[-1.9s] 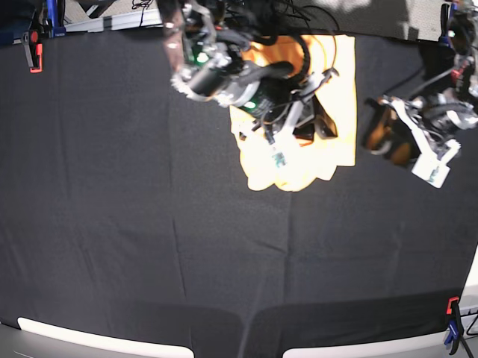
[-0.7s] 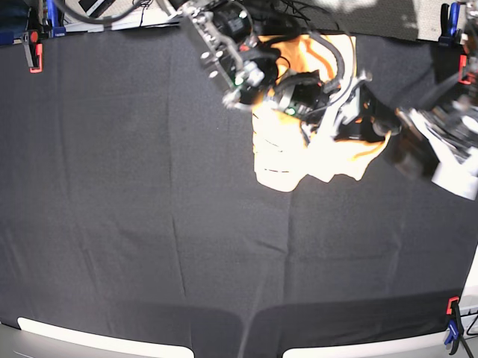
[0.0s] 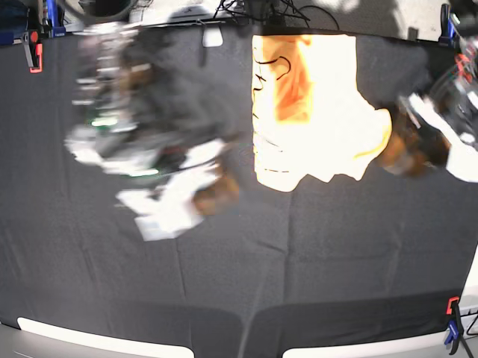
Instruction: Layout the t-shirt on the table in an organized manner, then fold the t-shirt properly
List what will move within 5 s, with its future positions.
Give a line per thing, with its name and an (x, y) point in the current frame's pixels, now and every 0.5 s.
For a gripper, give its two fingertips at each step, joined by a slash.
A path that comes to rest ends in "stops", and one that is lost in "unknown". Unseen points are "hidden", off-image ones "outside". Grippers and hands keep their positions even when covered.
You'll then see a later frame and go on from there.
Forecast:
orange t-shirt: (312, 112) (312, 112) (312, 112) (312, 112) (323, 107) (331, 105) (329, 106) (327, 107) (327, 108) (326, 151) (326, 151)
robot's left gripper: (401, 171)/(383, 162) (323, 113)/(307, 98) (324, 99)/(312, 89) (338, 89)/(337, 88) (395, 38)/(394, 38) (426, 49)/(425, 48) (394, 58)/(386, 53) (350, 33)/(350, 33) (350, 38)/(350, 38) (368, 130)/(368, 130) (387, 161)/(387, 161)
robot's right gripper: (240, 200)/(224, 213) (152, 201)/(135, 207) (152, 200)/(135, 207) (152, 201)/(135, 208) (152, 206)/(135, 213) (155, 200)/(139, 207) (209, 190)/(204, 194) (248, 206)/(248, 206) (251, 214)/(251, 214) (251, 207)/(251, 207) (241, 189)/(241, 189)

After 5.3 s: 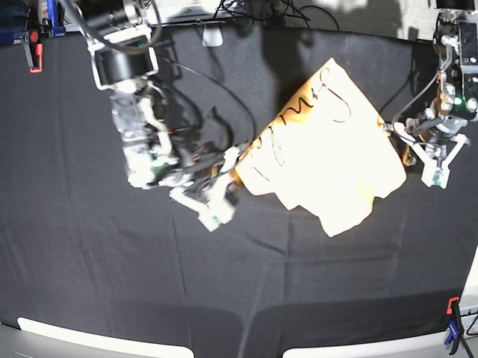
orange t-shirt: (326, 151) (329, 145) (330, 141) (330, 141) (332, 139) (330, 131) (320, 121) stops
robot's left gripper: (405, 160)/(405, 160) (402, 152)/(401, 152) (378, 178)/(378, 178) (422, 155)/(422, 155) (377, 130)/(377, 130) (378, 143)/(377, 143) (416, 150)/(416, 150) (428, 58)/(428, 58) outside outside (331, 10)/(330, 10)
robot's right gripper: (255, 179)/(255, 179) (277, 121)/(277, 121) (262, 113)/(262, 113) (254, 186)/(254, 186) (310, 160)/(310, 160) (311, 108)/(311, 108) (249, 131)/(249, 131) (182, 57)/(182, 57) outside outside (156, 6)/(156, 6)

